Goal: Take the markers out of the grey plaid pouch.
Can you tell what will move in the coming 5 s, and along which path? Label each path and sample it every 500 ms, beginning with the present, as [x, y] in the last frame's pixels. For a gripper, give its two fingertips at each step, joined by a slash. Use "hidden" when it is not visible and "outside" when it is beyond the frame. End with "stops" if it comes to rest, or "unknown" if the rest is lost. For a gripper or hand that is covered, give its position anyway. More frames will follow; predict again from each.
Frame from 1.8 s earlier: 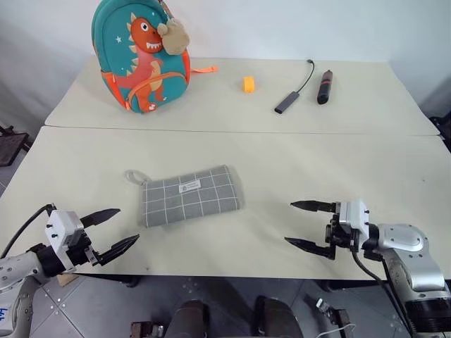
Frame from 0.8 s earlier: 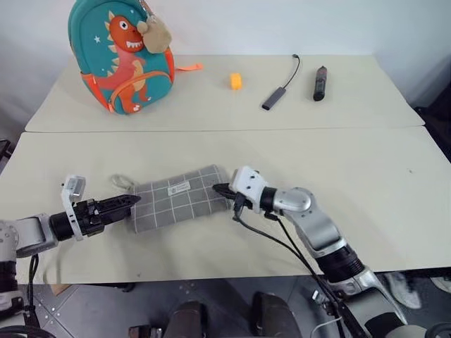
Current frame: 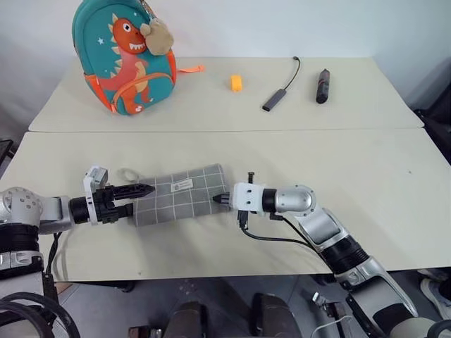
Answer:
grey plaid pouch: [180, 195] [180, 195] [186, 198] [216, 177] [255, 188] [274, 202] [276, 205] [275, 204] [275, 209] [273, 214] [267, 208]
left gripper: [155, 189]/[147, 208] [156, 196]/[149, 203] [160, 202]/[156, 206] [191, 193]/[188, 195] [219, 198]/[217, 203] [231, 205]/[230, 212] [231, 208]/[230, 216] [230, 208]/[228, 217] [232, 207]/[232, 213] [232, 206]/[234, 211] [227, 201]/[227, 204]
right gripper: [212, 199]/[217, 201] [214, 199]/[218, 201] [220, 203]/[223, 205] [291, 183]/[287, 200] [301, 166]/[302, 180] [264, 176]/[268, 187] [231, 190]/[236, 201] [216, 193]/[219, 199] [227, 177]/[228, 180] [248, 161]/[250, 164] [245, 164]/[246, 167]

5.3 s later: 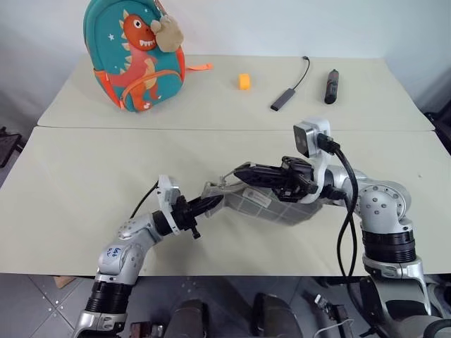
grey plaid pouch: [262, 201] [250, 188] [239, 185] [247, 188] [265, 198] [278, 209] [277, 207] [276, 213] [273, 212] [270, 211] [266, 209]
left gripper: [224, 196]/[221, 198] [216, 194]/[214, 195] [209, 195]/[206, 197] [217, 204]/[214, 205] [232, 214]/[229, 214] [240, 220]/[236, 218] [240, 219]/[237, 217] [240, 224]/[237, 220] [238, 224]/[235, 219] [235, 223]/[232, 218] [232, 223]/[229, 216]
right gripper: [233, 170]/[234, 173] [264, 147]/[264, 150] [307, 154]/[308, 157] [336, 181]/[335, 188] [348, 204]/[345, 214] [302, 187]/[302, 191] [276, 197]/[277, 201] [250, 215]/[252, 218] [247, 213]/[249, 217] [244, 212]/[246, 216] [241, 210]/[243, 215]

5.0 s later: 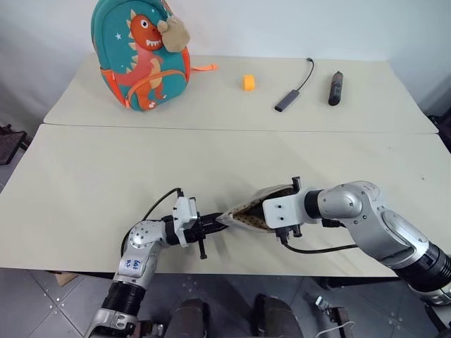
grey plaid pouch: [266, 209] [273, 213] [280, 217] [279, 213] [278, 210] [277, 207] [276, 207] [275, 215] [266, 218] [262, 210] [260, 202]
green highlighter: hidden hidden [305, 177] [339, 172] [357, 194] [372, 213] [373, 213] [373, 213] hidden hidden hidden
left gripper: [232, 223]/[229, 216] [236, 225]/[232, 220] [240, 227]/[237, 225] [240, 221]/[237, 220] [240, 217]/[236, 215] [239, 214]/[236, 212] [240, 215]/[236, 213] [237, 219]/[234, 213] [231, 222]/[228, 214] stops
right gripper: [241, 210]/[243, 215] [266, 198]/[267, 202] [297, 182]/[296, 185] [329, 150]/[325, 159] [346, 141]/[339, 158] [343, 148]/[336, 166] [274, 204]/[275, 208] [252, 210]/[254, 217] [245, 210]/[247, 219] [240, 208]/[242, 216] [237, 206]/[239, 212]

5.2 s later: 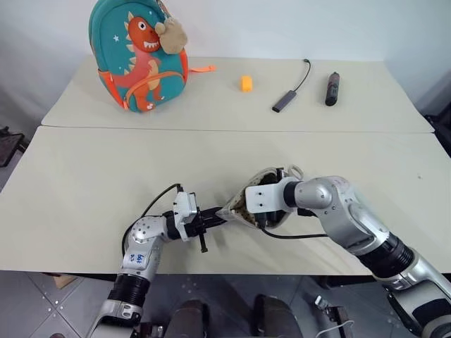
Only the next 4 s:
grey plaid pouch: [259, 199] [272, 205] [275, 209] [269, 211] [233, 202] [178, 188] [123, 173] [118, 196] [113, 200]
green highlighter: hidden [367, 213] [370, 214] [381, 208] [386, 203] [387, 202] [387, 201] [381, 199] [374, 194]
red and black marker: hidden [261, 209] [297, 174] [359, 176] [382, 196] [377, 201] [371, 206] hidden [362, 204]
left gripper: [230, 218]/[227, 211] [235, 221]/[231, 215] [237, 223]/[233, 220] [232, 224]/[229, 223] [203, 218]/[200, 218] [160, 205]/[157, 207] [118, 192]/[115, 197] [106, 209]/[104, 216] [72, 221]/[93, 242]
right gripper: [236, 205]/[238, 211] [251, 206]/[253, 211] [293, 170]/[293, 175] [353, 170]/[353, 174] [360, 190]/[360, 200] [332, 195]/[331, 217] [304, 200]/[302, 234] [306, 186]/[298, 218] [319, 195]/[316, 229]

